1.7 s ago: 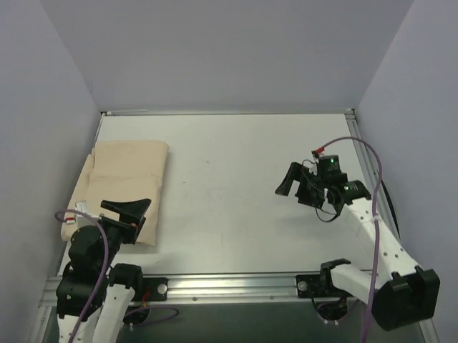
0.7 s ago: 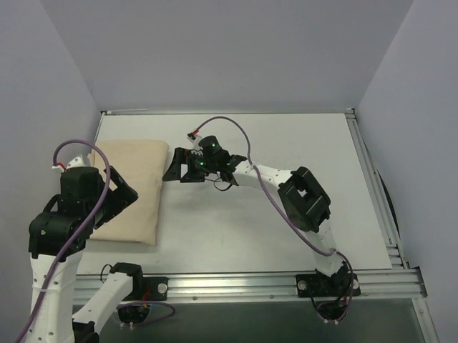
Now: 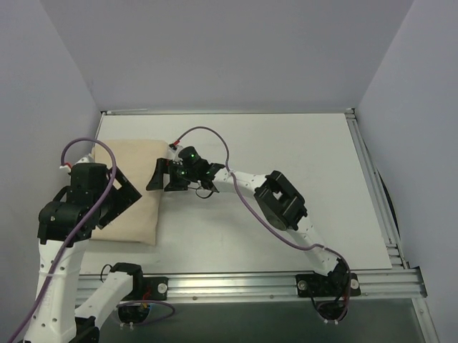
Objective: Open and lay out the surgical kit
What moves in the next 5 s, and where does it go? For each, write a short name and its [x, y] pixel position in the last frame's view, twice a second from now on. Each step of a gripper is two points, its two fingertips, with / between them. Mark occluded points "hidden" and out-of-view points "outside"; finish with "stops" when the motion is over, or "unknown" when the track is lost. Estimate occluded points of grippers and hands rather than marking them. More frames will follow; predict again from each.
beige cloth wrap: [119, 192] [119, 192] [119, 192] [122, 190] [140, 186] [166, 181] [190, 177] [202, 177] [203, 172] [208, 167] [210, 167]
robot's left gripper: [117, 212]/[139, 195] [115, 211]/[137, 192] [115, 210]/[136, 191] [114, 209]/[136, 191] [114, 210]/[135, 191] [126, 223]/[148, 205] [150, 232]/[163, 219] [168, 227]/[168, 226] [163, 203]/[164, 202] [149, 182]/[161, 174] [143, 175]/[158, 163]
robot's right gripper: [146, 189]/[165, 189] [142, 189]/[160, 188] [147, 187]/[160, 187] [150, 181]/[156, 181] [165, 174]/[170, 174] [194, 165]/[198, 166] [225, 165]/[230, 167] [232, 172]/[236, 175] [231, 178]/[235, 181] [215, 189]/[230, 192] [245, 160]/[264, 165]

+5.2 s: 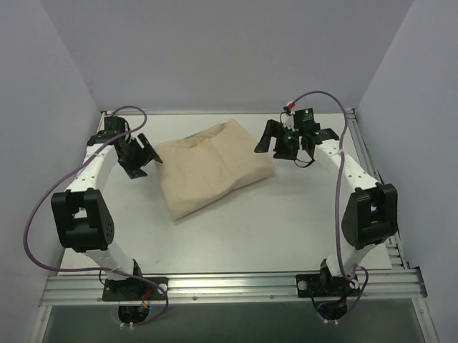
beige cloth wrap: [210, 167] [210, 167] [210, 167] [219, 161] [226, 156] [228, 155] stops
metal mesh instrument tray: [205, 156] [205, 156] [205, 156] [215, 153] [224, 148] [225, 147] [227, 147] [230, 146] stops
robot's left gripper: [147, 174]/[162, 162] [154, 170]/[166, 159] [159, 162]/[170, 152] [175, 144]/[185, 137] [184, 140]/[193, 131] [183, 141]/[192, 131] [185, 138]/[193, 130] [190, 136]/[198, 126] [185, 137]/[194, 127] [187, 123]/[194, 116] [187, 127]/[195, 119]
robot's right gripper: [256, 151]/[274, 156] [255, 144]/[272, 149] [240, 146]/[255, 149] [251, 158]/[262, 163] [258, 147]/[271, 154] [257, 121]/[271, 128] [257, 124]/[270, 130] [256, 123]/[269, 130] [269, 125]/[282, 132] [273, 130]/[286, 136] [269, 131]/[281, 137]

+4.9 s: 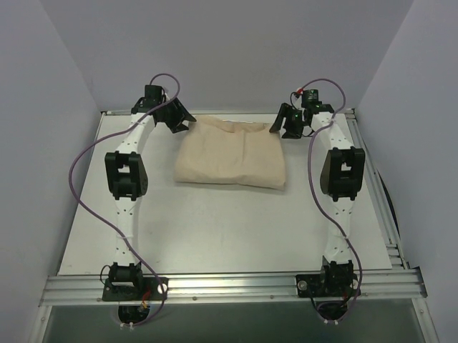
beige cloth wrap: [230, 153] [230, 153] [230, 153] [230, 153] [230, 153] [230, 153] [230, 153] [230, 153] [230, 156] [229, 168] [228, 193]
robot's left gripper: [188, 128]/[195, 120] [187, 124]/[196, 117] [185, 126]/[195, 119] [191, 124]/[191, 124] [192, 125]/[192, 125] [193, 126]/[193, 126] [194, 125]/[194, 125] [195, 125]/[195, 125] [189, 126]/[189, 126] [174, 200]/[174, 200] [157, 214]/[169, 207]
robot's right gripper: [270, 131]/[282, 137] [269, 132]/[279, 136] [274, 134]/[279, 136] [272, 128]/[279, 130] [270, 124]/[281, 128] [269, 126]/[278, 129] [268, 129]/[275, 132] [272, 129]/[274, 130] [273, 135]/[275, 136] [278, 197]/[280, 197] [277, 194]/[295, 199]

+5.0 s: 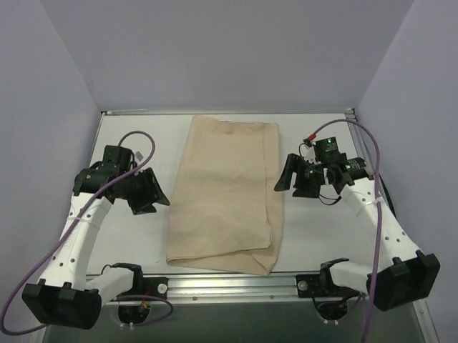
beige cloth wrap: [228, 194] [228, 194] [228, 194] [231, 194] [233, 186] stops
robot's left gripper: [157, 210]/[169, 203] [169, 179]/[177, 176] [175, 159]/[184, 157] [183, 160]/[185, 159] [187, 142]/[188, 141] [166, 132]/[179, 128] [219, 164]/[233, 165] [232, 181]/[248, 185] [243, 185]/[259, 193] [249, 192]/[268, 206] [251, 195]/[271, 209]
robot's right gripper: [276, 189]/[293, 194] [270, 160]/[282, 163] [271, 158]/[283, 160] [273, 155]/[277, 156] [272, 144]/[276, 145] [273, 135]/[289, 141] [274, 180]/[289, 187] [270, 203]/[284, 209] [270, 208]/[275, 210] [259, 190]/[260, 192] [255, 189]/[256, 191]

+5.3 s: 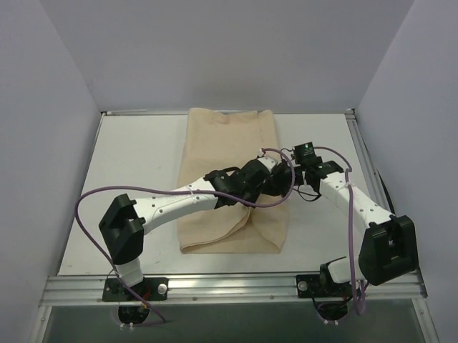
beige cloth wrap: [233, 183] [225, 184] [211, 190] [210, 190] [208, 191] [208, 191] [208, 191] [207, 190] [201, 188] [191, 186] [185, 183]
robot's left gripper: [253, 197]/[253, 197] [155, 178]/[155, 178] [101, 206]/[101, 206] [90, 204]/[114, 190] [162, 132]/[182, 130] [179, 121]/[194, 121] [185, 133]/[199, 132] [190, 134]/[190, 134] [176, 123]/[177, 123] [163, 120]/[163, 120] [132, 116]/[132, 116]
robot's right gripper: [253, 187]/[255, 191] [257, 152]/[274, 164] [219, 186]/[234, 186] [204, 175]/[221, 175] [215, 173]/[232, 175] [224, 168]/[242, 172] [225, 168]/[243, 173] [226, 170]/[243, 174] [225, 171]/[243, 176] [218, 171]/[235, 173] [187, 184]/[203, 181]

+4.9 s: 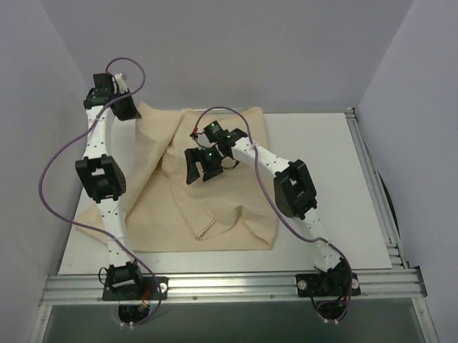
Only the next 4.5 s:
beige cloth wrap: [186, 184] [177, 182] [177, 184] [176, 186] [189, 185] [202, 185] [210, 184] [212, 184] [215, 184] [217, 184]
robot's left gripper: [140, 117]/[140, 117] [92, 133]/[103, 126] [108, 134]/[121, 127] [139, 162]/[151, 156] [145, 171]/[155, 165] [147, 178]/[158, 172] [148, 182]/[158, 176] [148, 185]/[159, 179] stops
robot's right gripper: [188, 183]/[204, 180] [182, 192]/[196, 189] [184, 197]/[186, 197] [240, 152]/[242, 152] [325, 182]/[327, 183] [362, 180]/[365, 181] [342, 173]/[358, 179] [305, 187]/[309, 188] [349, 195]/[352, 196] [293, 147]/[295, 147]

